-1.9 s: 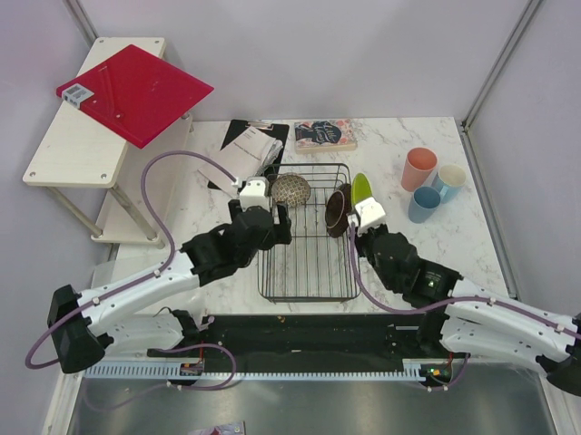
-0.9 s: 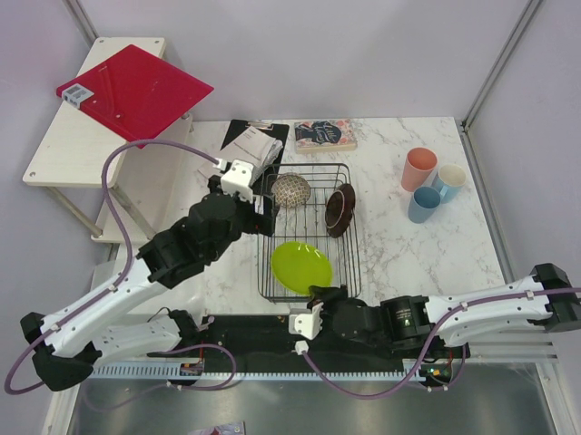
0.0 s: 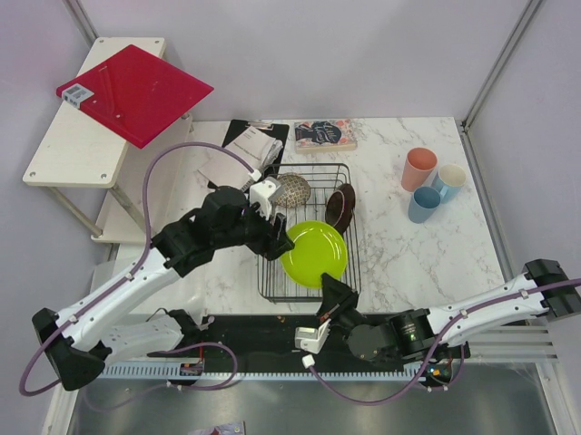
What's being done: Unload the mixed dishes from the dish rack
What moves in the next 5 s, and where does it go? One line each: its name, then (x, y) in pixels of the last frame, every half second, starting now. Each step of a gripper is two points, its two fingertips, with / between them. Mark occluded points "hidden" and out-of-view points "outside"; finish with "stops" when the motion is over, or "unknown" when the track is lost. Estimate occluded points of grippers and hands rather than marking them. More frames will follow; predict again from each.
lime green plate: (314, 254) (318, 256) (311, 249) (269, 194) (252, 146) (255, 131) (250, 135) (248, 134) (249, 132) (251, 134) (250, 144)
red plastic folder: (135, 94) (135, 94) (135, 94) (135, 94) (135, 94) (134, 93) (158, 146) (187, 208) (202, 256) (214, 273) (214, 273)
robot's left gripper: (278, 231)/(294, 245) (297, 241)/(297, 241) (291, 233)/(291, 233) (245, 190)/(245, 190) (231, 147)/(231, 147) (236, 129)/(236, 129) (230, 145)/(230, 145) (233, 146)/(233, 146) (229, 130)/(229, 130) (234, 140)/(234, 140) (223, 161)/(244, 148)
robot's right gripper: (321, 277)/(321, 276) (320, 279)/(320, 278) (320, 285)/(332, 259) (357, 250)/(388, 230) (350, 256)/(380, 236) (362, 248)/(391, 230) (365, 244)/(396, 227) (362, 246)/(393, 229) (356, 249)/(388, 231) stops

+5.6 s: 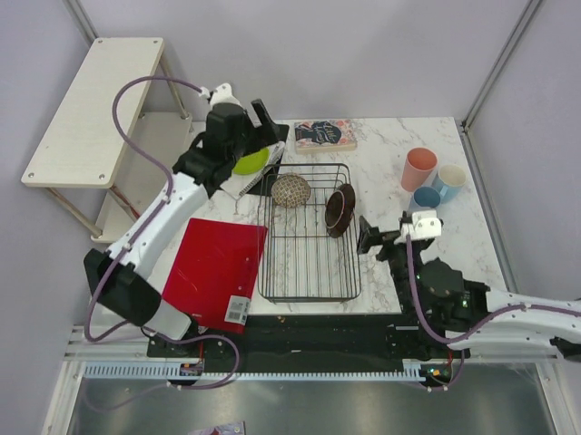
red floral plate: (340, 210) (340, 210) (339, 210) (337, 210) (332, 208) (336, 209) (333, 203) (326, 202) (323, 221) (318, 228) (318, 231)
robot's left gripper: (246, 138)/(275, 127) (239, 185)/(270, 179) (233, 203)/(262, 198) (235, 205)/(263, 201) (237, 206)/(265, 203) (240, 208)/(267, 205) (241, 208)/(268, 205) (243, 192)/(269, 191) (248, 196)/(275, 200) (268, 210)/(290, 218) (287, 219)/(296, 223)
robot's right gripper: (360, 216)/(400, 211) (337, 202)/(368, 197) (334, 205)/(359, 204) (336, 205)/(351, 204) (334, 204)/(337, 204) (336, 207)/(336, 207) (336, 200)/(336, 200) (320, 234)/(320, 234) (317, 249)/(317, 249) (314, 255)/(314, 255) (313, 257)/(313, 257)

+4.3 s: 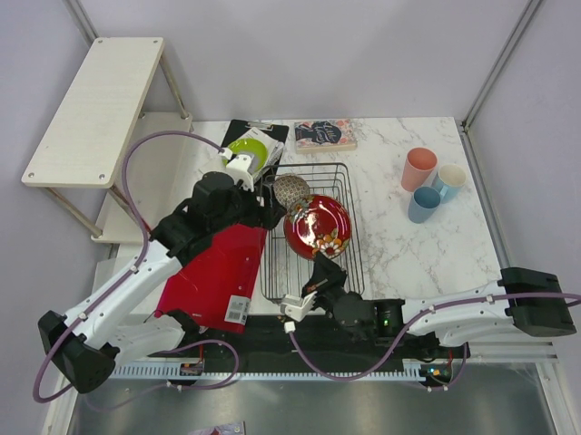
red floral plate: (318, 227) (318, 229) (320, 233) (300, 213) (260, 157) (248, 136) (250, 145) (245, 152) stops
robot's left gripper: (260, 203)/(285, 210) (279, 216)/(296, 224) (298, 221)/(298, 221) (291, 214)/(291, 214) (233, 155)/(233, 155) (231, 130)/(231, 130) (233, 147)/(233, 146) (221, 154)/(238, 141) (236, 120)/(256, 108) (265, 201)/(289, 199) (251, 222)/(274, 220)
robot's right gripper: (315, 253)/(315, 253) (314, 256)/(314, 256) (313, 260)/(313, 260) (301, 261)/(324, 235) (359, 214)/(392, 206) (355, 224)/(387, 215) (351, 225)/(385, 216) (350, 225)/(385, 215) (330, 200)/(366, 195) (314, 188)/(343, 183) (304, 180)/(329, 171)

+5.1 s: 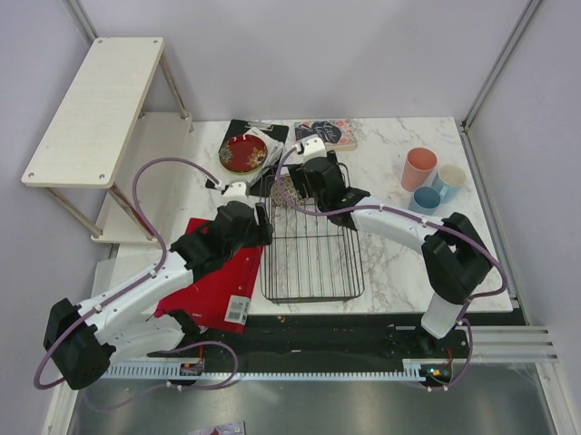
brown patterned bowl: (290, 191) (290, 191) (289, 190) (287, 189) (291, 189) (305, 185) (297, 160) (302, 152) (296, 187) (296, 193) (286, 186)
robot's left gripper: (248, 229)/(271, 227) (247, 241)/(266, 239) (263, 249)/(265, 249) (264, 247)/(264, 247) (265, 247)/(265, 247) (271, 246)/(271, 246) (271, 245)/(271, 245) (251, 213)/(276, 210) (248, 192)/(277, 192) (266, 186)/(277, 187) (262, 187)/(262, 187)
robot's right gripper: (303, 180)/(327, 170) (296, 181)/(314, 170) (297, 182)/(308, 174) (304, 178)/(305, 178) (311, 180)/(311, 180) (319, 178)/(319, 178) (320, 146)/(320, 146) (323, 156)/(323, 156) (315, 189)/(315, 189) (314, 194)/(314, 194) (310, 195)/(339, 191)

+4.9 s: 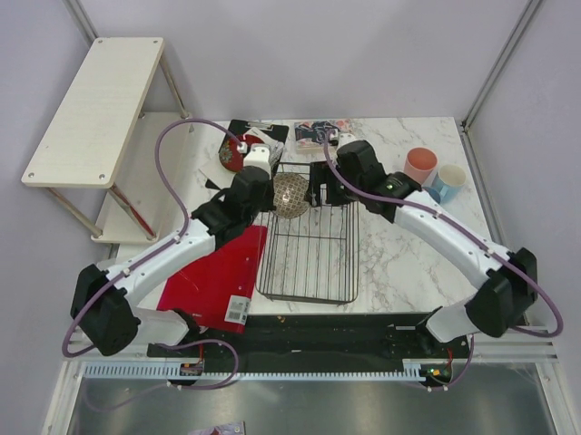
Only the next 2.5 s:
brown patterned bowl: (290, 195) (262, 133) (249, 135) (246, 145) stops
robot's left gripper: (269, 189)/(269, 189) (238, 138)/(238, 138) (232, 145)/(232, 145) (227, 151)/(237, 144) (222, 140)/(238, 128) (273, 210)/(306, 213)
robot's right gripper: (307, 196)/(332, 193) (334, 182)/(366, 180) (341, 189)/(372, 186) (336, 195)/(367, 191) (340, 198)/(371, 195) (345, 202)/(376, 199)

